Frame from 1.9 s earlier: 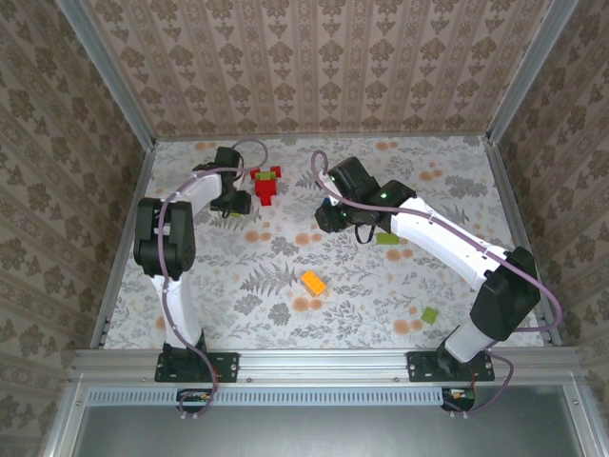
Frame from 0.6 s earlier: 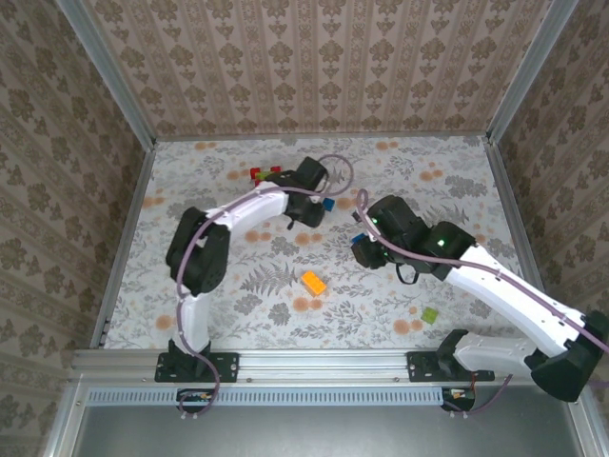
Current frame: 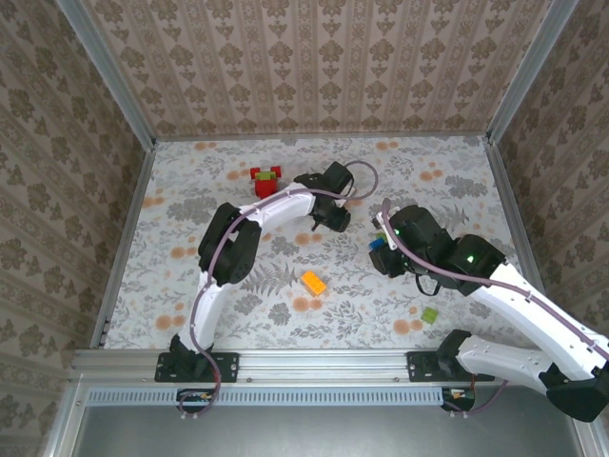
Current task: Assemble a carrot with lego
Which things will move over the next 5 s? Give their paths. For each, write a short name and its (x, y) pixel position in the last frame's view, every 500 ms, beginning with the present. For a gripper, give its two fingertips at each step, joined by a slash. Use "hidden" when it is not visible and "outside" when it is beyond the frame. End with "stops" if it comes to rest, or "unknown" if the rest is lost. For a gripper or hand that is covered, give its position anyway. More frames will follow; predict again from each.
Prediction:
long blue lego brick: (378, 247) (374, 257) (371, 264) hidden (318, 279) (316, 280) (315, 280) hidden hidden hidden hidden
robot's left gripper: (330, 220)/(341, 226) (330, 219)/(346, 227) (280, 180)/(303, 186) (216, 212)/(240, 210) stops
robot's right gripper: (376, 253)/(387, 247) (376, 257)/(387, 251) (354, 277)/(363, 270) (317, 276)/(325, 269) (310, 279)/(317, 272) (307, 278)/(314, 272) (308, 280)/(315, 274) (310, 281)/(317, 275) stops

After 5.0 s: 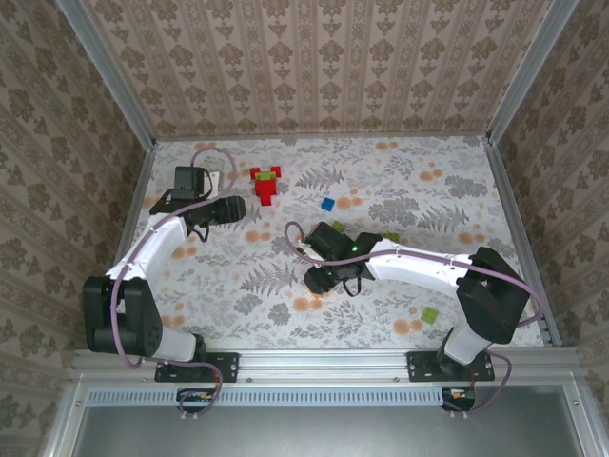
robot's right gripper: (312, 284)/(320, 278) (312, 295)/(329, 280) (312, 246)/(334, 233) (314, 203)/(337, 198) (316, 207)/(337, 205) (323, 208)/(334, 206) (326, 217)/(336, 214) (319, 256)/(328, 249) (328, 280)/(336, 271) (323, 290)/(331, 281) (321, 291)/(329, 282)

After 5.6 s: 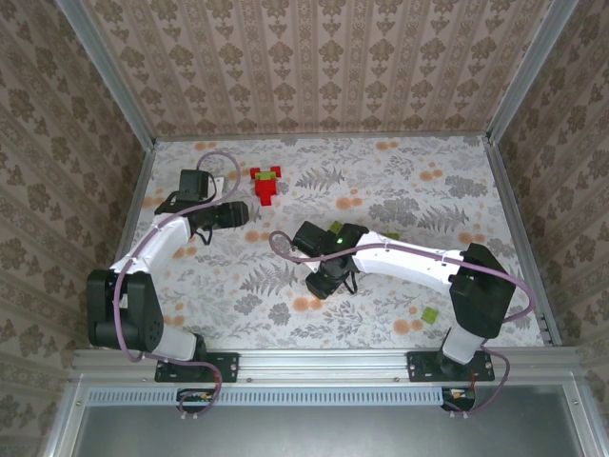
robot's right gripper: (319, 290)/(327, 281) (319, 292)/(327, 283) (318, 292)/(327, 282) (311, 295)/(327, 276) (351, 227)/(378, 216) (384, 231)/(409, 231) (374, 228)/(397, 229) (372, 244)/(395, 245) (372, 248)/(394, 246) (373, 244)/(391, 242) (377, 244)/(387, 243)

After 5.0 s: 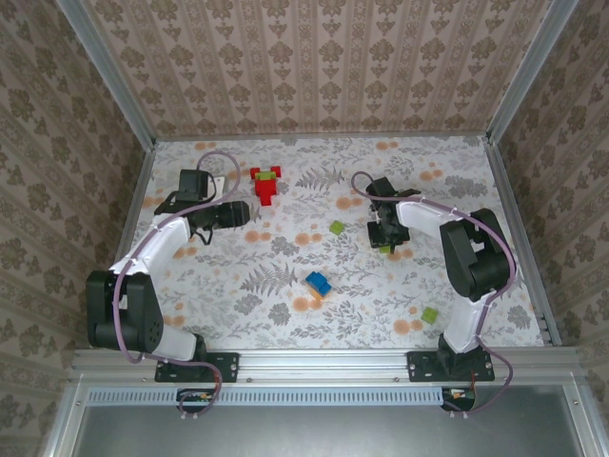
long green lego brick: (385, 244) hidden hidden (324, 276) (322, 277) hidden hidden hidden hidden hidden hidden
robot's right gripper: (378, 244)/(388, 243) (349, 252)/(358, 247) (323, 278)/(330, 271) (319, 281)/(326, 274) (316, 282)/(323, 274) (314, 283)/(320, 276) (315, 283)/(321, 276) (317, 284)/(323, 277) (317, 286)/(322, 279) (313, 288)/(319, 281) (304, 288)/(309, 280)

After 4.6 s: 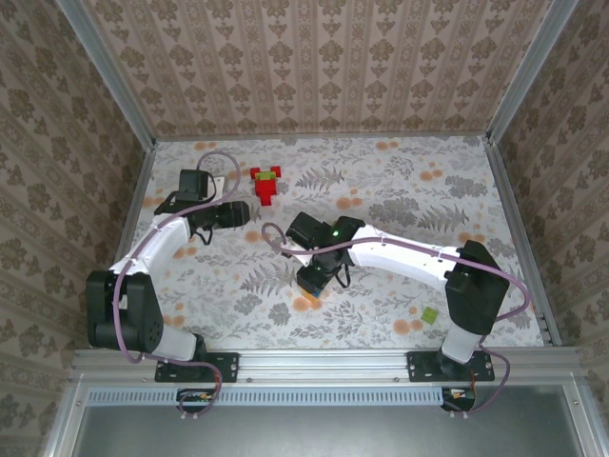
orange lego brick: (310, 291) (306, 293) (307, 296) (308, 306) stops
long blue lego brick: (311, 287) (307, 288) hidden (310, 301) stops
small green lego brick: (337, 228) hidden hidden hidden hidden hidden hidden hidden hidden (339, 228) (347, 239)
robot's left gripper: (224, 217)/(245, 214) (224, 217)/(245, 214) (224, 217)/(245, 214) (224, 217)/(245, 214) (224, 217)/(245, 214) (226, 217)/(247, 215) (231, 217)/(252, 217) (231, 217)/(252, 216) (231, 216)/(252, 216) (239, 214)/(260, 214) (285, 227)/(294, 247)
robot's right gripper: (310, 289)/(316, 281) (303, 289)/(308, 281) (307, 294)/(310, 285) (312, 304)/(314, 293) (311, 312)/(316, 289) (325, 238)/(344, 219) (326, 229)/(342, 215) (330, 230)/(345, 217) (332, 232)/(341, 224) (332, 232)/(340, 226) (342, 242)/(350, 239)

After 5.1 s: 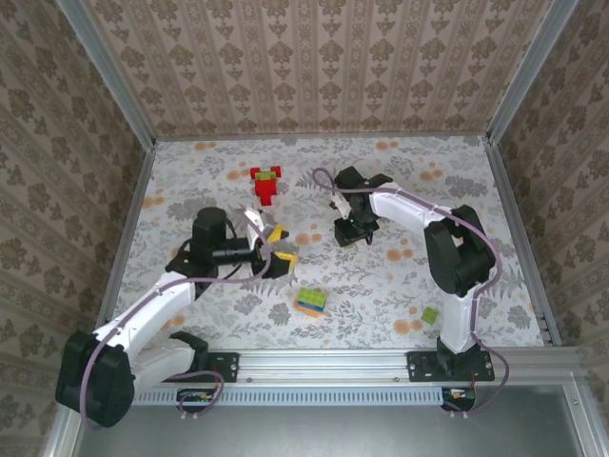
small green lego brick: (349, 242) (350, 248) (349, 249) (347, 250) (346, 251) (345, 252) (345, 253) (345, 253) (345, 254) (347, 258) (349, 262)
robot's left gripper: (288, 235)/(297, 258) (302, 255)/(313, 285) (306, 261)/(315, 295) (315, 269)/(322, 301) (314, 273)/(319, 305) (307, 265)/(314, 297) (311, 274)/(316, 305) (315, 279)/(318, 302) (317, 286)/(318, 303) (317, 289)/(318, 300) (318, 286)/(319, 296)
robot's right gripper: (343, 243)/(351, 240) (345, 249)/(353, 246) (344, 250)/(352, 247) (342, 251)/(350, 247) (342, 251)/(350, 247) (341, 254)/(349, 250) (341, 254)/(349, 250) (341, 254)/(349, 250) (341, 255)/(349, 252) (343, 259)/(350, 255) (347, 263)/(355, 260)

